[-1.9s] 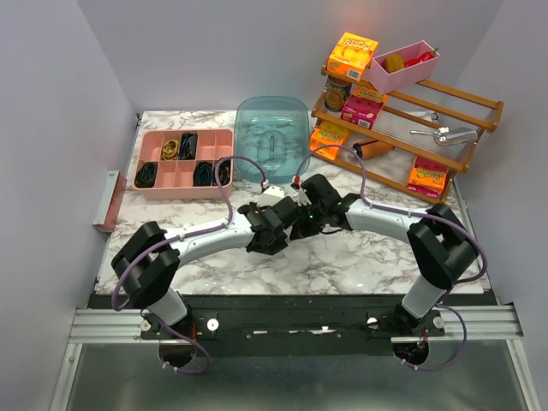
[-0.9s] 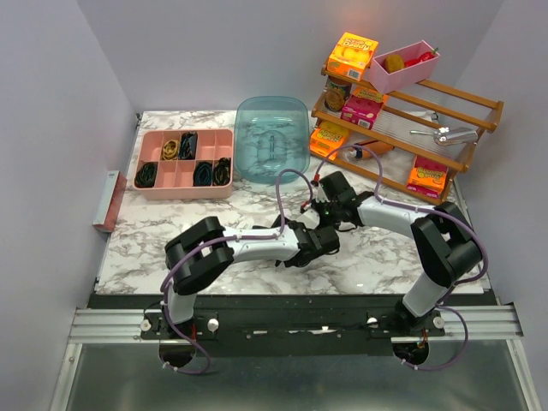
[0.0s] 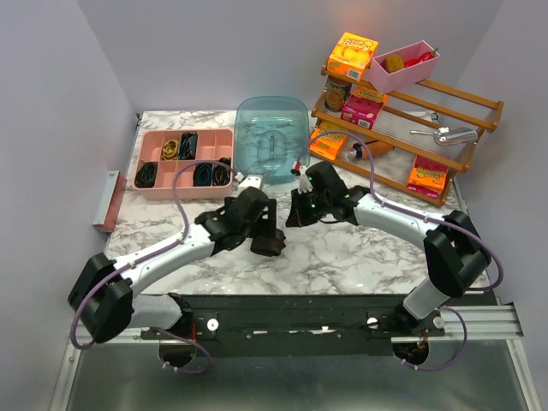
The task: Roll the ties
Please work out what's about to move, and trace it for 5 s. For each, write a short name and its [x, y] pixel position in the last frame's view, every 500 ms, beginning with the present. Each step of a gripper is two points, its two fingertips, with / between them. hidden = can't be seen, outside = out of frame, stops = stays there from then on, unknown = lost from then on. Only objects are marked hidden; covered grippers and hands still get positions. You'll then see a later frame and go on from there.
dark brown rolled tie: [268, 243] [268, 243] [269, 243] [273, 244] [275, 245] [272, 246] [270, 247] [272, 245] [275, 237] [274, 204] [261, 157]
robot's left gripper: [247, 224]/[273, 226] [245, 232]/[265, 227] [256, 241]/[272, 236] [267, 242]/[277, 239] [270, 243]/[278, 241] [263, 249]/[272, 244] [263, 250]/[274, 243] [272, 247]/[280, 242] [274, 244]/[281, 241] [277, 213]/[284, 211] [263, 155]/[271, 152]
robot's right gripper: [287, 224]/[287, 224] [274, 230]/[274, 230] [277, 234]/[277, 234] [282, 236]/[282, 236] [287, 227]/[287, 227] [291, 245]/[291, 245] [284, 255]/[284, 255] [285, 252]/[285, 252] [287, 249]/[287, 249] [291, 226]/[296, 224] [281, 177]/[302, 169]

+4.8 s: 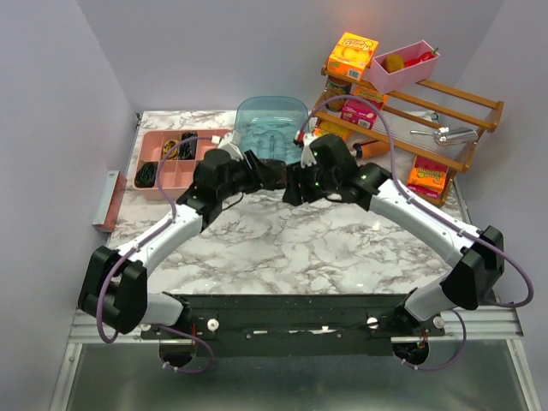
dark brown rolled tie: [271, 175] [246, 129] [234, 128] [223, 127] [209, 128] [207, 131] [208, 139] [205, 144] stops
robot's left gripper: [270, 176]/[278, 173] [245, 131]/[254, 128] [231, 129]/[240, 125] [219, 128]/[229, 125] [201, 125]/[212, 124] [198, 128]/[209, 128] [202, 138]/[212, 138] [198, 140]/[209, 140] [200, 148]/[210, 147] [201, 151]/[210, 151] [194, 143]/[213, 141]
robot's right gripper: [284, 198]/[298, 193] [280, 164]/[306, 155] [283, 161]/[309, 152] [286, 161]/[311, 155] [287, 166]/[311, 160] [289, 170]/[312, 164] [287, 175]/[311, 170] [286, 179]/[309, 174] stops

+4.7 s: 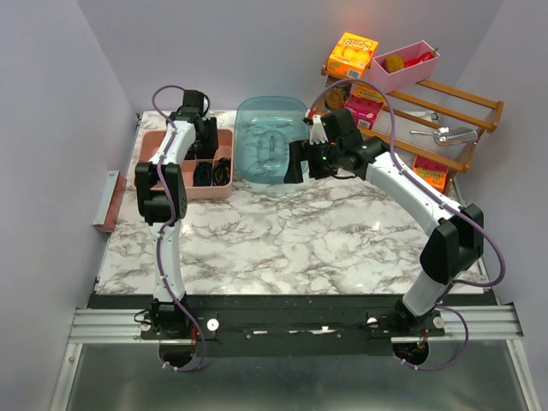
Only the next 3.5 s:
robot's left gripper: [198, 151]/[212, 149] [189, 144]/[211, 141] [193, 138]/[205, 136] [200, 141]/[206, 140] [200, 141]/[208, 139] [198, 125]/[218, 120] [205, 113]/[224, 104] [207, 129]/[224, 124]
robot's right gripper: [286, 180]/[309, 175] [286, 180]/[309, 175] [286, 180]/[309, 175] [286, 180]/[309, 176] [286, 181]/[309, 177] [289, 183]/[312, 179] [299, 188]/[322, 183] [308, 201]/[331, 197]

